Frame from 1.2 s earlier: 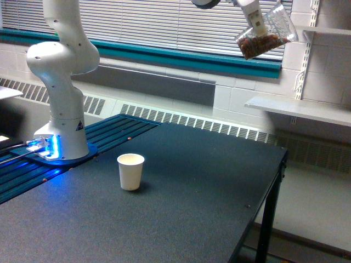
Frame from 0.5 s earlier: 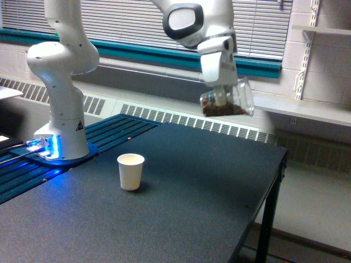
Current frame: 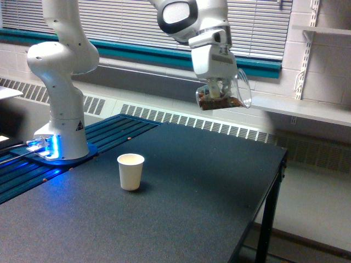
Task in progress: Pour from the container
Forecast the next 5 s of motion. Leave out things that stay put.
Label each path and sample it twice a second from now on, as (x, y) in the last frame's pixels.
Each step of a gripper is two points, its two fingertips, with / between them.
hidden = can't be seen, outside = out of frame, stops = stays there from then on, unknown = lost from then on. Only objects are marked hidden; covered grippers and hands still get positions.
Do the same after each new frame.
clear plastic container: (224, 92) (204, 96) (184, 100) (171, 102) (161, 102) (152, 103) (142, 104) (134, 104) (127, 104) (124, 108) (120, 110)
brown almonds: (219, 103) (200, 106) (180, 108) (166, 109) (156, 109) (148, 109) (139, 109) (132, 109) (126, 109) (124, 114) (120, 117)
gripper: (221, 97)/(222, 97) (200, 102)/(202, 102) (181, 104)/(183, 104) (168, 106)/(170, 106) (157, 105)/(159, 105) (150, 105)/(152, 105) (139, 107)/(141, 107) (129, 104)/(132, 104) (123, 104)/(125, 105) (120, 109)/(122, 109) (117, 111)/(119, 111)

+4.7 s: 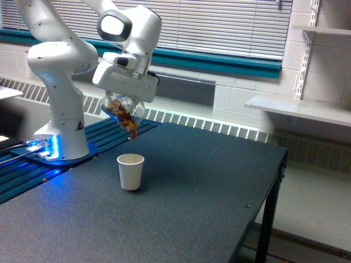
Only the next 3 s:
clear plastic container: (123, 109) (118, 111) (115, 108) (113, 107) (112, 108) (116, 109) (116, 108)
brown almonds: (123, 117) (118, 117) (115, 116) (112, 116) (112, 118) (116, 121) (117, 122)
gripper: (119, 110)/(121, 110) (115, 110)/(117, 111) (112, 107)/(114, 108) (108, 107)/(111, 108) (108, 108)/(110, 108) (111, 109)/(114, 109) (112, 107)/(114, 108)

